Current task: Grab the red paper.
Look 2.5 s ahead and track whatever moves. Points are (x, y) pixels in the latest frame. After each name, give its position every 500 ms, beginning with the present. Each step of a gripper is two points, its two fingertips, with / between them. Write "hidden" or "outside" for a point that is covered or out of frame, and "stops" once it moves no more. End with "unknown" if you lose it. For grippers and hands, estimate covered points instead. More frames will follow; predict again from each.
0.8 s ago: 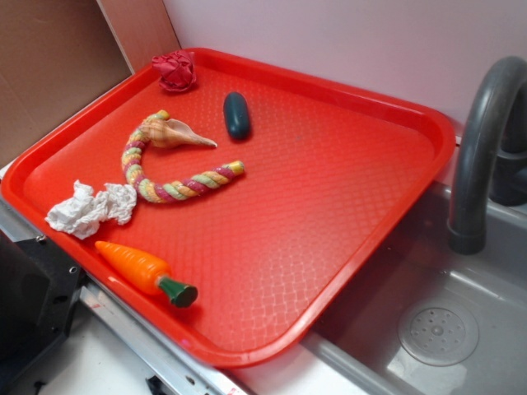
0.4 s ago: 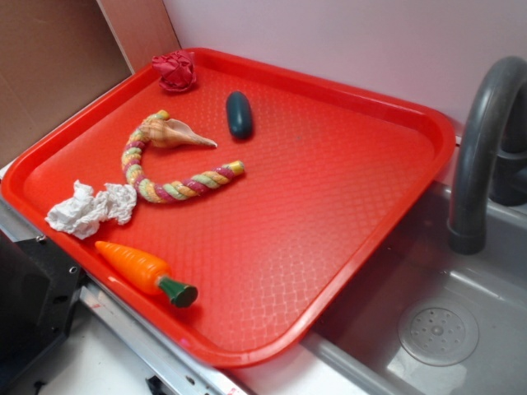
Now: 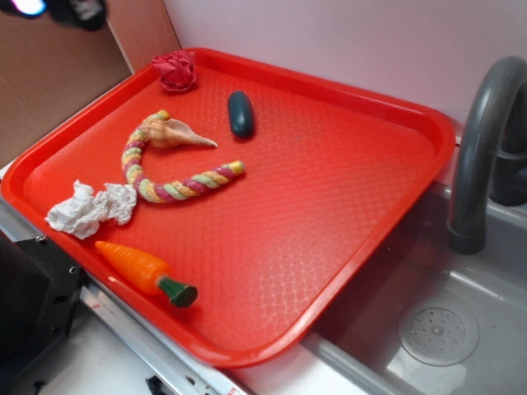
black robot gripper: (28, 10)/(64, 18) (107, 21)/(150, 27) (126, 34)/(165, 39) (144, 48)/(181, 50) (159, 63)/(192, 67) (170, 72)/(196, 75)

